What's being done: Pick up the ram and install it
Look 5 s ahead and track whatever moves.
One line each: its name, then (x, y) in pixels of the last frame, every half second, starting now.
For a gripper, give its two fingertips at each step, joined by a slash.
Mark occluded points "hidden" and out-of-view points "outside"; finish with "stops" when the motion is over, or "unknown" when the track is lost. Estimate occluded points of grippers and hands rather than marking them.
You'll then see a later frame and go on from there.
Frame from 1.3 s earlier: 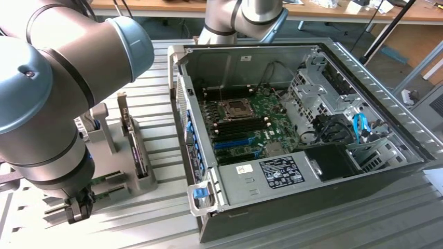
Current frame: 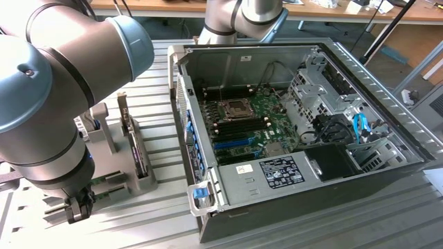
green RAM stick: (86, 203) (84, 201) (82, 199) (80, 196) (76, 192) (71, 188) (66, 184) (61, 179) (56, 175) (53, 172) (49, 167)
black two-finger gripper: (82, 207)/(81, 201) (81, 205)/(80, 199) (79, 203)/(78, 197) (75, 200)/(74, 194) (71, 196)/(70, 190) (65, 192)/(64, 185) (60, 188)/(59, 181) (54, 183)/(53, 176) (48, 179)/(48, 172) (43, 175)/(43, 168) (38, 171)/(38, 164)

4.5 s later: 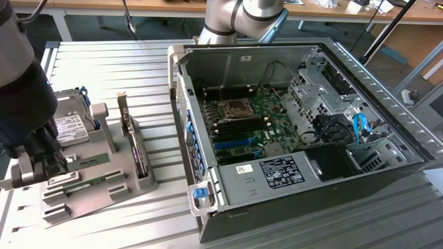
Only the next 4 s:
green RAM stick: (53, 172) (49, 167) (43, 163) (39, 158) (35, 155) (30, 151) (36, 149) (54, 147) (78, 144)
black two-finger gripper: (43, 175)/(43, 168) (38, 171)/(38, 164) (32, 166)/(32, 159) (27, 161)/(27, 154) (22, 157)/(22, 150) (17, 153)/(17, 146) (24, 151)/(24, 144) (43, 148)/(43, 141) (70, 145)/(69, 138)

